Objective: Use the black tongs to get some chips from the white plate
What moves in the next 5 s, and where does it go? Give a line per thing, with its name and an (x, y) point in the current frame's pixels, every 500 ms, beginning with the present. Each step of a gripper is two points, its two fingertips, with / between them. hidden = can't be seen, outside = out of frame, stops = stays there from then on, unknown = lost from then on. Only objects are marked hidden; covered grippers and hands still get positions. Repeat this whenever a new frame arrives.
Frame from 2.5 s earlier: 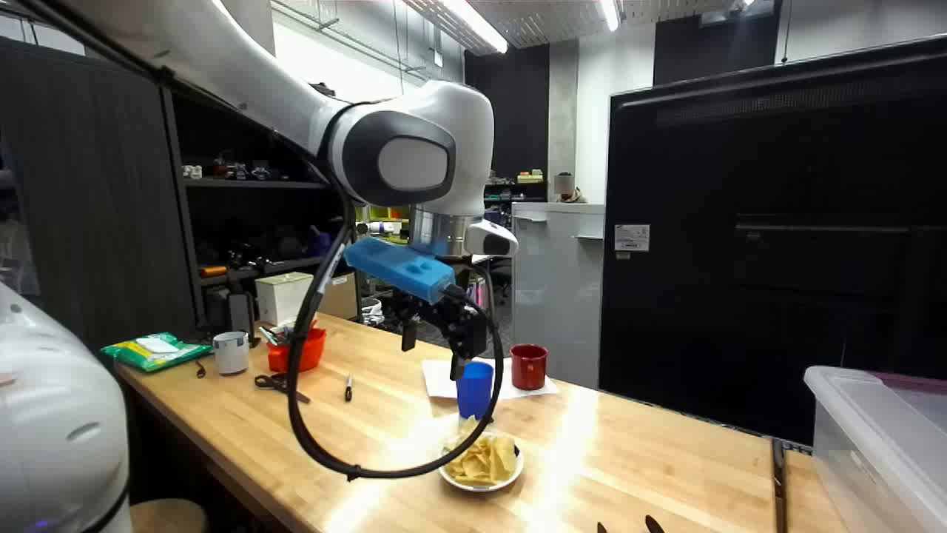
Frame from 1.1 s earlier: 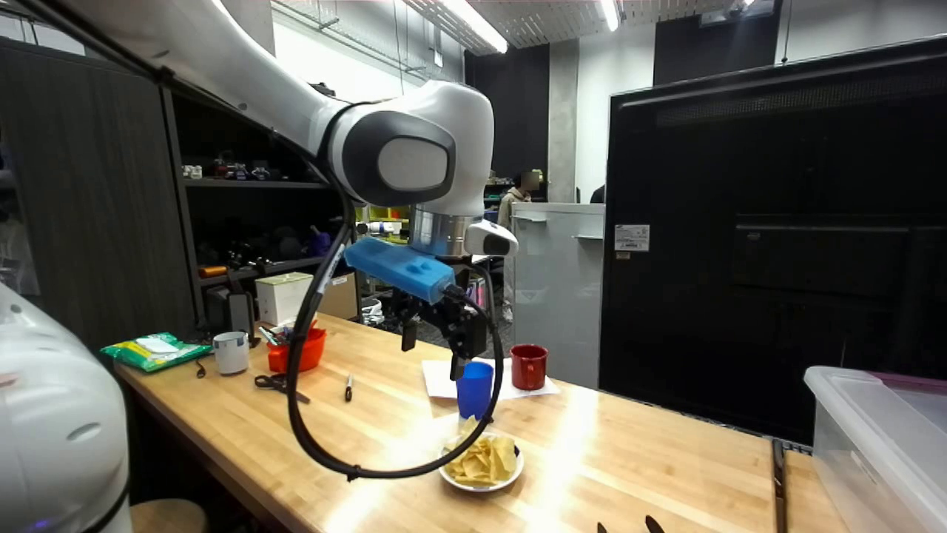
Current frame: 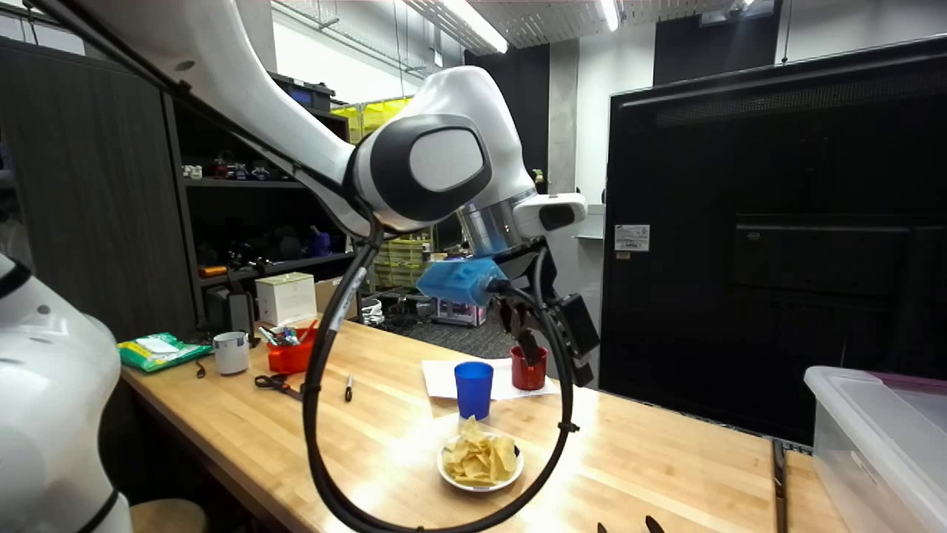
gripper: (585, 384)/(538, 366) (592, 433)/(533, 408) (646, 437)/(576, 408) (599, 421)/(565, 378) (582, 415)/(578, 369) (587, 413)/(609, 369) (612, 427)/(652, 388) (606, 453)/(657, 422) (594, 495)/(648, 470) outside/(658, 518) outside

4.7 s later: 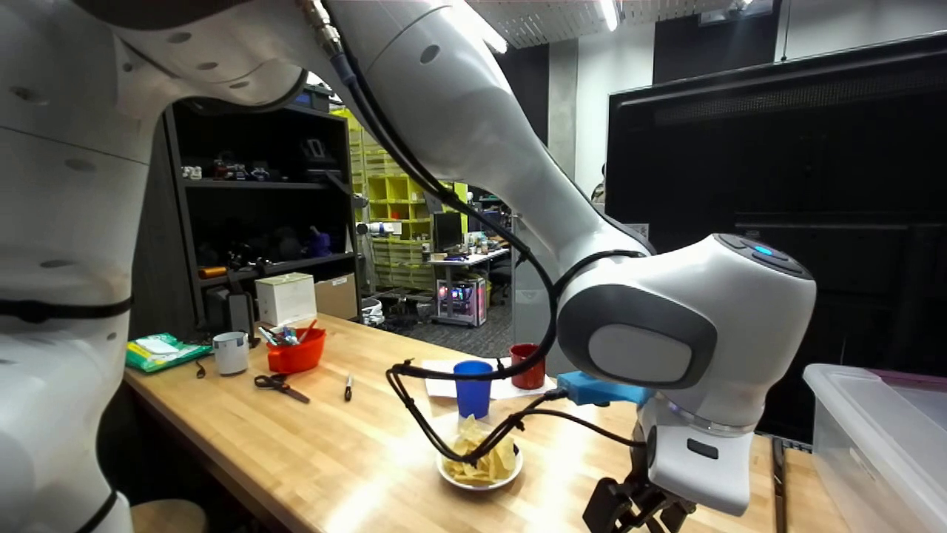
black tongs: (648, 529) (648, 529) (648, 529) (648, 529) (645, 529) (637, 528) (645, 519) (664, 486) (638, 450) (620, 440) (610, 439)
gripper: outside/(664, 529) outside outside outside outside outside outside (657, 503)/(681, 487) (623, 453)/(641, 436) (608, 445)/(622, 428) (601, 446)/(611, 428)

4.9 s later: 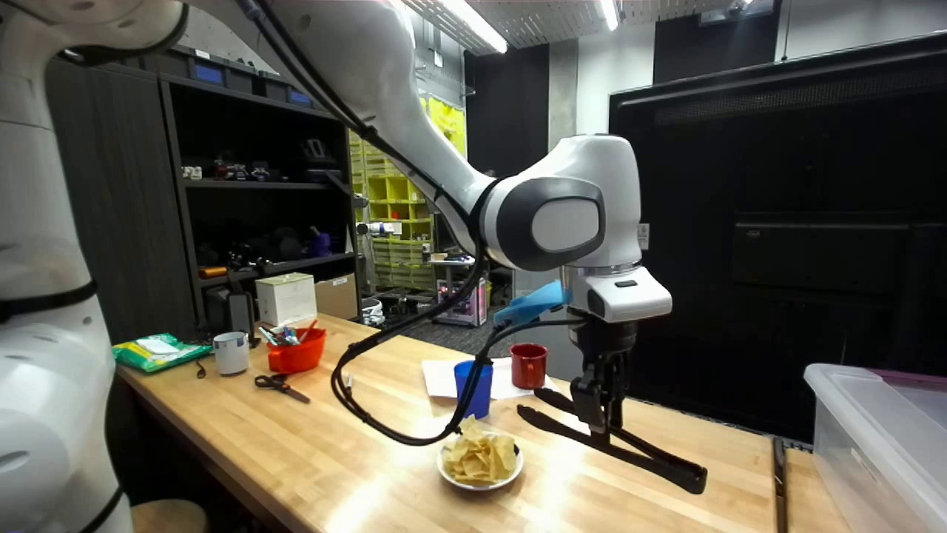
black tongs: (613, 440) (596, 431) (588, 430) (594, 445) (592, 450) (582, 448) (573, 459) (553, 458) (541, 463) (539, 478) (539, 487)
gripper: (602, 447)/(614, 429) (586, 434)/(596, 416) (581, 433)/(591, 417) (586, 450)/(597, 433) (584, 455)/(594, 439) (577, 454)/(586, 438) (567, 464)/(577, 449) (542, 460)/(555, 446) (531, 467)/(546, 454) (528, 489)/(544, 476) (535, 493)/(546, 484)

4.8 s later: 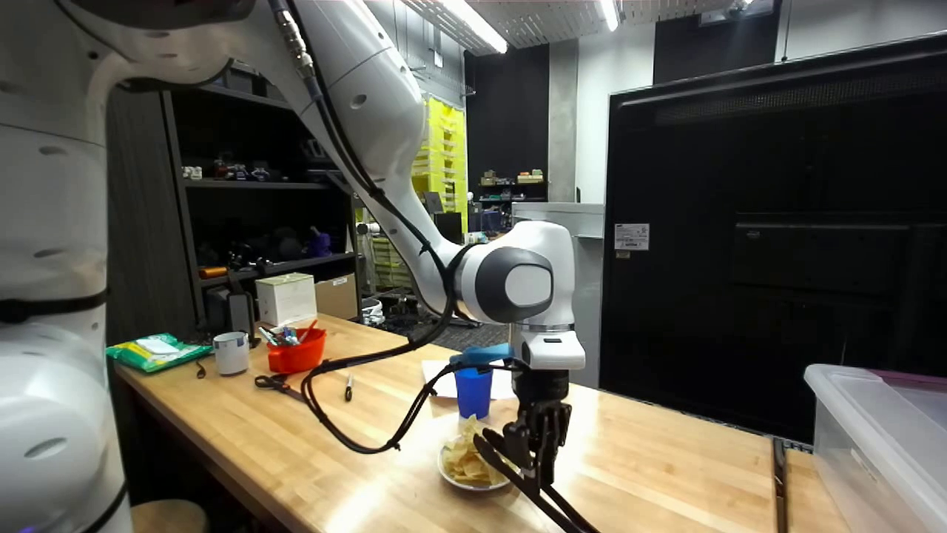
gripper: (533, 493)/(546, 483) (536, 494)/(546, 486) (532, 497)/(553, 481) (533, 502)/(556, 485) (531, 495)/(565, 468) (529, 494)/(561, 467) (525, 492)/(557, 465) (525, 496)/(556, 468) (526, 496)/(557, 469) (527, 510)/(559, 483) (528, 532)/(558, 506)

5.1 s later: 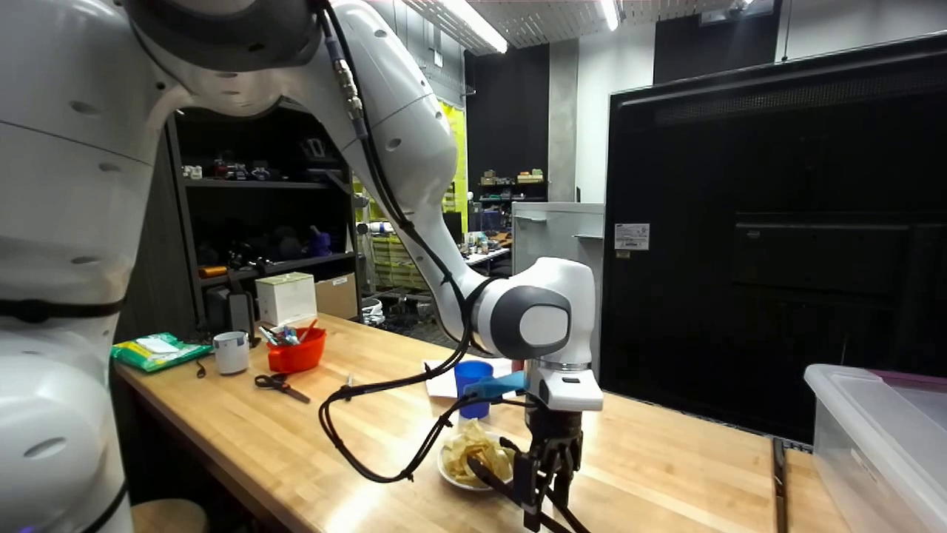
black tongs: (536, 497) (541, 496) (547, 495) (552, 494) (555, 493) (558, 493) (558, 493) (580, 494) (592, 484) (601, 462) (598, 428)
clump of yellow chips: (487, 447) (488, 448) (489, 448) (490, 449) (489, 448) (487, 447) (487, 447) (509, 451) (514, 446) (514, 425) (510, 394)
gripper: (532, 529)/(559, 506) (540, 523)/(560, 505) (542, 522)/(561, 505) (545, 519)/(564, 501) (550, 515)/(563, 502) (552, 514)/(563, 503) (553, 514)/(564, 503) (575, 518)/(586, 504) (589, 512)/(601, 496) (600, 491)/(612, 473) (595, 449)/(607, 434)

